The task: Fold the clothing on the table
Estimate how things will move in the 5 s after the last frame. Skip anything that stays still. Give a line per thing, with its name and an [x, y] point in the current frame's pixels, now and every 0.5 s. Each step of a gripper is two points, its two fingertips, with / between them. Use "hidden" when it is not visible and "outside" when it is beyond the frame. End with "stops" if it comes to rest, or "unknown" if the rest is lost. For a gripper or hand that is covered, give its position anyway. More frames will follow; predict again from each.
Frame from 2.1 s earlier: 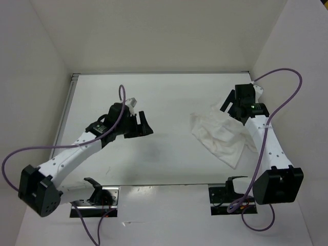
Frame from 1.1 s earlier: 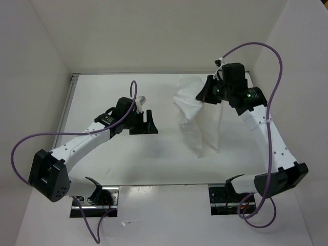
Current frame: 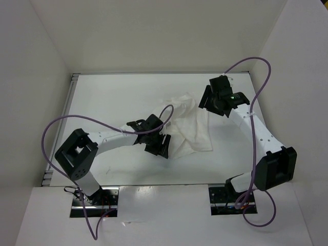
white pleated skirt: [183, 126] [183, 125] [183, 125] [184, 124] [187, 122] [180, 135] [170, 156] [175, 150] [182, 139] stops
robot's left gripper: [158, 154]/[168, 157] [175, 153]/[177, 154] [172, 152]/[172, 152] [170, 151]/[170, 151] [157, 140]/[157, 140] [157, 121]/[157, 121] [143, 124]/[143, 124] [134, 97]/[145, 92] [153, 106]/[164, 109] [156, 98]/[165, 103] [161, 106]/[166, 109]
robot's right gripper: [202, 106]/[214, 111] [204, 110]/[216, 115] [198, 132]/[209, 136] [197, 136]/[197, 136] [217, 125]/[217, 125] [217, 108]/[217, 108] [208, 114]/[208, 114] [195, 94]/[204, 100] [198, 114]/[208, 119] [200, 121]/[211, 125] [201, 122]/[211, 126]

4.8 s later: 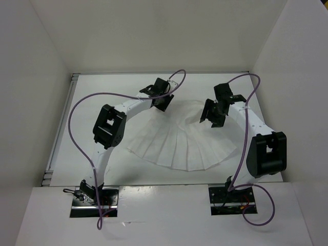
white pleated skirt: [182, 138] [182, 137] [186, 143] [183, 141] [159, 129] [152, 126] [153, 128] [160, 136] [164, 137] [162, 135] [161, 134]
robot's left gripper: [160, 105]/[165, 108] [164, 108]/[165, 109] [170, 110]/[170, 110] [167, 111]/[167, 111] [130, 96]/[130, 96] [122, 108]/[122, 108] [121, 114]/[121, 114] [136, 112]/[136, 112] [142, 107]/[142, 107] [134, 100]/[134, 100] [133, 103]/[133, 103]
robot's right gripper: [201, 122]/[211, 126] [202, 123]/[212, 127] [201, 127]/[212, 132] [201, 129]/[211, 134] [199, 128]/[209, 133] [182, 113]/[191, 115] [177, 115]/[182, 116] [189, 151]/[195, 153] [187, 106]/[197, 109] [192, 103]/[201, 105] [184, 104]/[189, 105]

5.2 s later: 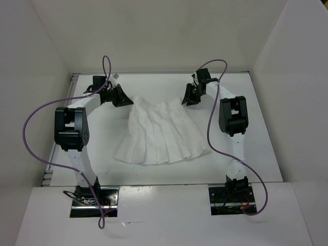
white pleated skirt: [161, 134] [161, 137] [167, 138] [168, 139] [168, 140] [168, 133] [174, 94] [173, 97] [168, 134] [167, 138] [167, 125]
robot's left gripper: [133, 103]/[133, 103] [132, 103]/[132, 103] [132, 109]/[132, 109] [140, 100]/[145, 97] [150, 105]/[154, 104] [150, 105]/[150, 105] [145, 72]/[145, 72] [139, 77]/[139, 77] [124, 108]/[124, 108] [137, 105]/[137, 105] [143, 92]/[143, 92]
robot's right gripper: [182, 104]/[186, 105] [176, 106]/[176, 106] [201, 112]/[201, 112] [201, 114]/[201, 114] [200, 114]/[200, 114] [202, 113]/[202, 113] [207, 69]/[207, 69] [212, 79]/[212, 79] [222, 108]/[222, 108] [200, 105]/[200, 105] [198, 100]/[198, 100]

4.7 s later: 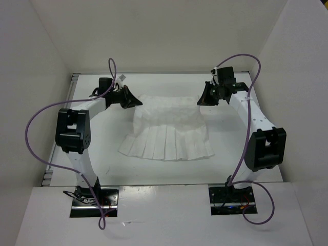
white pleated skirt: [168, 130] [166, 121] [167, 130] [169, 137] [170, 138] [170, 138] [170, 138] [170, 139] [170, 140] [170, 125] [169, 113]
robot's left gripper: [141, 103]/[141, 103] [143, 88]/[143, 88] [142, 103]/[142, 103] [140, 93]/[142, 93] [141, 92]/[146, 92] [150, 96]/[156, 96] [150, 97]/[155, 97] [156, 99]/[156, 99] [158, 99]/[158, 99] [157, 97]/[157, 97] [152, 74]/[152, 74]
robot's right gripper: [199, 103]/[199, 103] [198, 97]/[198, 97] [197, 104]/[197, 104] [198, 108]/[198, 108] [200, 102]/[207, 104] [204, 104]/[211, 106] [205, 104]/[212, 106] [205, 107]/[212, 109] [205, 111]/[210, 113] [204, 113]/[204, 113] [205, 87]/[205, 87]

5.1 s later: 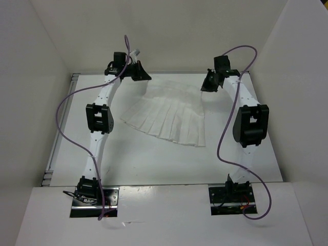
white pleated skirt: [169, 113] [167, 121] [164, 135] [159, 145] [157, 145] [158, 144] [159, 138] [160, 129] [160, 129] [160, 129] [164, 129]
robot's left gripper: [151, 79]/[151, 79] [142, 80]/[142, 80] [139, 111]/[139, 111] [136, 123]/[136, 123] [121, 119]/[125, 118] [134, 124]/[134, 124] [134, 131]/[134, 131] [123, 108]/[136, 104] [116, 122]/[129, 118] [126, 129]/[136, 124] [139, 131]/[139, 131]
robot's right gripper: [202, 90]/[202, 90] [200, 92]/[200, 92] [192, 123]/[192, 123] [186, 149]/[187, 149] [187, 154]/[191, 154] [179, 147]/[180, 147] [182, 129]/[184, 129] [179, 104]/[187, 105] [180, 104]/[188, 105] [181, 106]/[190, 107] [180, 108]/[187, 109]

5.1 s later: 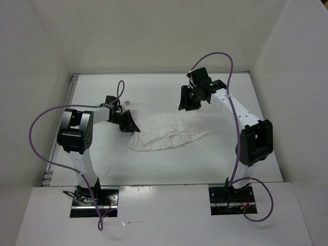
white pleated skirt: [165, 130] [165, 130] [164, 130] [162, 131] [159, 133] [159, 134] [162, 138] [164, 141] [165, 139] [165, 137] [170, 135]
robot's left gripper: [139, 131]/[139, 131] [140, 127]/[140, 127] [141, 126]/[141, 126] [149, 109]/[149, 109] [157, 112]/[157, 112] [156, 113]/[156, 113] [163, 118]/[163, 118] [174, 129]/[174, 129] [178, 129]/[178, 129] [177, 126]/[186, 120] [176, 99]/[183, 94]
robot's right gripper: [179, 109]/[185, 110] [171, 121]/[171, 121] [166, 124]/[166, 124] [148, 128]/[148, 128] [147, 123]/[148, 123] [166, 111]/[171, 112] [181, 136]/[186, 138] [176, 137]/[180, 139] [172, 133]/[176, 135] [172, 132]/[176, 134] [181, 129]/[184, 131]

